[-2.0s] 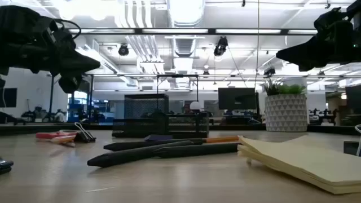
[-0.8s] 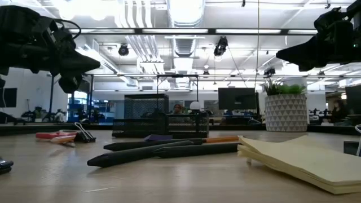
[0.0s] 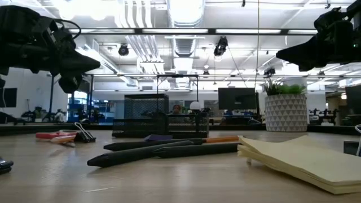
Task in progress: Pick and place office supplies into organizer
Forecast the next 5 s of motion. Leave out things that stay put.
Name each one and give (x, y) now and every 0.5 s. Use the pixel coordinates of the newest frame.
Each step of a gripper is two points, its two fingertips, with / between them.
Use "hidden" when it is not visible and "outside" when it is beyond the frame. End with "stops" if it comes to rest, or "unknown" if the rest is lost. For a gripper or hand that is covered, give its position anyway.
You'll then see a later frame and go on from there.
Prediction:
robot's left gripper: (98, 71)/(98, 71) (98, 71)/(98, 71) (98, 71)/(98, 71) (101, 42)/(101, 42) (96, 14)/(96, 14) outside (107, 66)/(107, 66) (95, 73)/(95, 73) (67, 92)/(77, 90) (50, 111)/(66, 111) (50, 132)/(66, 130)
robot's right gripper: (278, 54)/(276, 55) (278, 54)/(276, 55) (278, 54)/(276, 55) (277, 49)/(276, 51) (280, 24)/(279, 29) (276, 37)/(275, 42) (269, 49)/(269, 53) (267, 56)/(267, 62) (272, 72)/(283, 82) (269, 80)/(282, 87) (268, 89)/(281, 94)

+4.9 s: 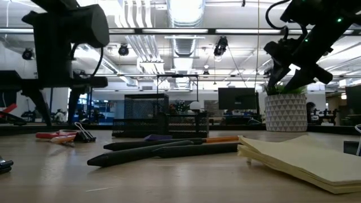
red-handled scissors: (61, 135) (58, 135) (66, 127) (107, 91) (122, 85) (137, 80) (149, 74) (152, 71) (155, 68) (156, 67) (155, 73)
orange pencil: (73, 138) (74, 138) (85, 137) (117, 135) (117, 136) (117, 136) (117, 137) (113, 137) (110, 137) stops
black binder clip: (85, 135) (85, 135) (95, 133) (117, 133) stops
robot's left gripper: (52, 129)/(68, 127) (43, 139)/(59, 138) (48, 142)/(53, 142) (111, 71)/(112, 71) (147, 25)/(148, 25) (159, 43)/(160, 43) (154, 64)/(155, 64) (158, 57)/(159, 57) (162, 50)/(162, 50) (157, 51)/(158, 51) (156, 54)/(156, 54)
robot's right gripper: (268, 88)/(281, 93) (267, 87)/(280, 93) (267, 87)/(280, 93) (267, 87)/(280, 92) (265, 85)/(279, 90) (265, 88)/(278, 93) (265, 90)/(277, 95) (265, 93)/(278, 98) (266, 97)/(279, 102) stops

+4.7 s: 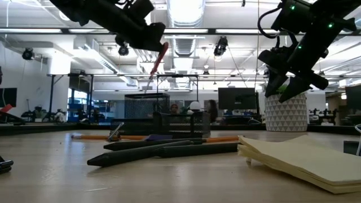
red-handled scissors: (156, 67) (155, 78) (154, 89) (132, 96) stops
black binder clip: (115, 134) (115, 134) (115, 134) (115, 134) (115, 134) (115, 134) (115, 134) (115, 134) (108, 135) (103, 135) (103, 135)
robot's left gripper: (162, 50)/(162, 50) (151, 59)/(151, 59) (153, 69)/(158, 70) (152, 55)/(158, 55) (135, 57)/(139, 51) (99, 104)/(97, 104) (95, 131)/(91, 133) (87, 145)/(82, 147) (86, 144)/(86, 144) (87, 91)/(87, 91) (95, 76)/(95, 76)
robot's right gripper: (266, 98)/(279, 102) (267, 98)/(278, 102) (267, 99)/(278, 102) (267, 99)/(278, 102) (269, 103)/(279, 108) (271, 117)/(280, 119) (270, 118)/(280, 120) stops

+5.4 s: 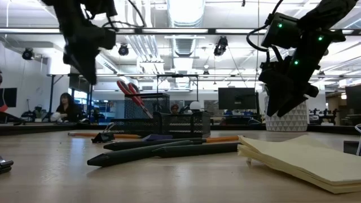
robot's left gripper: (96, 85)/(96, 85) (92, 117)/(92, 117) (107, 100)/(107, 100) (119, 31)/(119, 31) (103, 40)/(103, 40) (91, 43)/(91, 43) (90, 53)/(90, 53) (90, 67)/(90, 67) (91, 70)/(91, 70) (91, 70)/(91, 70) (98, 24)/(98, 24)
robot's right gripper: (268, 116)/(278, 117) (258, 102)/(267, 108) (218, 83)/(218, 84) (210, 71)/(210, 71) (211, 72)/(211, 72) (211, 73)/(211, 73) (209, 70)/(209, 70) (208, 67)/(208, 67) (208, 64)/(208, 64) (200, 90)/(200, 90) (194, 114)/(194, 114)

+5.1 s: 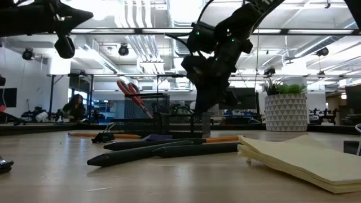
red-handled scissors: (134, 98) (144, 97) stops
black mesh desk organizer: (160, 118) (178, 118) (182, 118) stops
robot's left gripper: (97, 19)/(97, 19) (97, 26)/(97, 26) (90, 74)/(90, 74) (81, 90)/(81, 90) (72, 112)/(73, 111) (80, 96)/(81, 96) (79, 99)/(79, 99) (77, 104)/(77, 104) stops
robot's right gripper: (195, 116)/(195, 116) (208, 119)/(208, 119) (205, 86)/(205, 86) (202, 82)/(202, 82) (194, 78)/(196, 82) (168, 94)/(168, 94) (135, 105)/(135, 105) (134, 125)/(134, 125) (141, 129)/(141, 129) (142, 129)/(142, 129) (137, 133)/(138, 133)

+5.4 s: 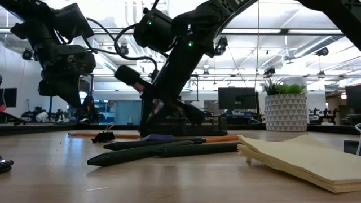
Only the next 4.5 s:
robot's left gripper: (79, 106)/(79, 106) (79, 106)/(79, 106) (79, 106)/(79, 106) (77, 111)/(77, 111) (77, 112)/(77, 112) (78, 112)/(78, 112) (79, 112)/(79, 112) (79, 112)/(79, 112) (77, 118)/(77, 118) (85, 99)/(85, 99)
robot's right gripper: (139, 131)/(139, 131) (141, 132)/(141, 132) (142, 133)/(142, 133) (135, 134)/(135, 134) (131, 127)/(131, 127) (137, 131)/(137, 132) (138, 133)/(138, 134) (137, 133)/(137, 133) (132, 137)/(132, 137) (133, 138)/(133, 138)

